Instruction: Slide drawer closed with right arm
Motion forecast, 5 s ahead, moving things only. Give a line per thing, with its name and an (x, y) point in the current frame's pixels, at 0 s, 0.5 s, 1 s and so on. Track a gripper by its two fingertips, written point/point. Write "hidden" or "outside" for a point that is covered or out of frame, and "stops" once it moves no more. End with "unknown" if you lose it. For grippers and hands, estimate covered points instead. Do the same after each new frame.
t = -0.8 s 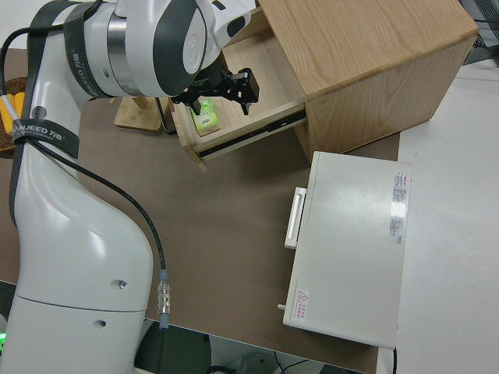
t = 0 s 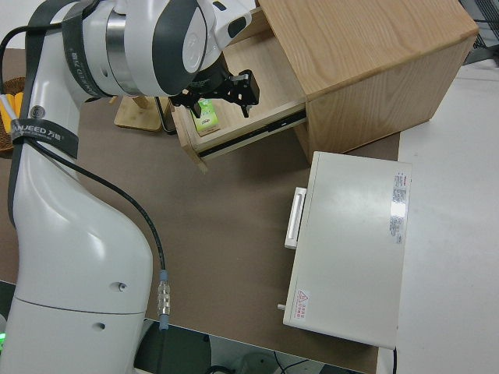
wooden drawer with black handle: (229, 89) (229, 89) (229, 89) (229, 89) (229, 89) (229, 89) (229, 89) (229, 89) (233, 87) (239, 85) (245, 82)
small green packet: (204, 117) (204, 117) (204, 117) (204, 117) (204, 117) (204, 117) (204, 117) (204, 117) (208, 115) (214, 112) (221, 110)
black robot gripper: (198, 117)/(246, 117) (214, 116)/(229, 116) (196, 110)/(200, 110) (161, 101)/(165, 101) (136, 106)/(139, 105) (114, 118)/(118, 115) (109, 126)/(112, 122) (117, 130)/(120, 127) (133, 129)/(137, 126) (154, 125)/(158, 121) (175, 121)/(179, 117)

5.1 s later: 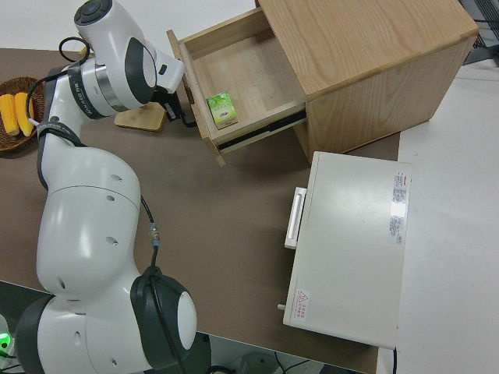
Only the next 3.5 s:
wooden drawer with black handle: (246, 82) (264, 75) (283, 68) (304, 60) (325, 52) (331, 50) stops
small green packet: (222, 109) (240, 102) (250, 97) hidden hidden hidden hidden hidden
black robot gripper: (181, 120)/(184, 116) (199, 111)/(202, 107) (220, 103)/(222, 99) (244, 97)/(246, 93) (268, 91)/(270, 87) (254, 98)/(257, 95) (227, 111)/(230, 109) (200, 124)/(203, 123)

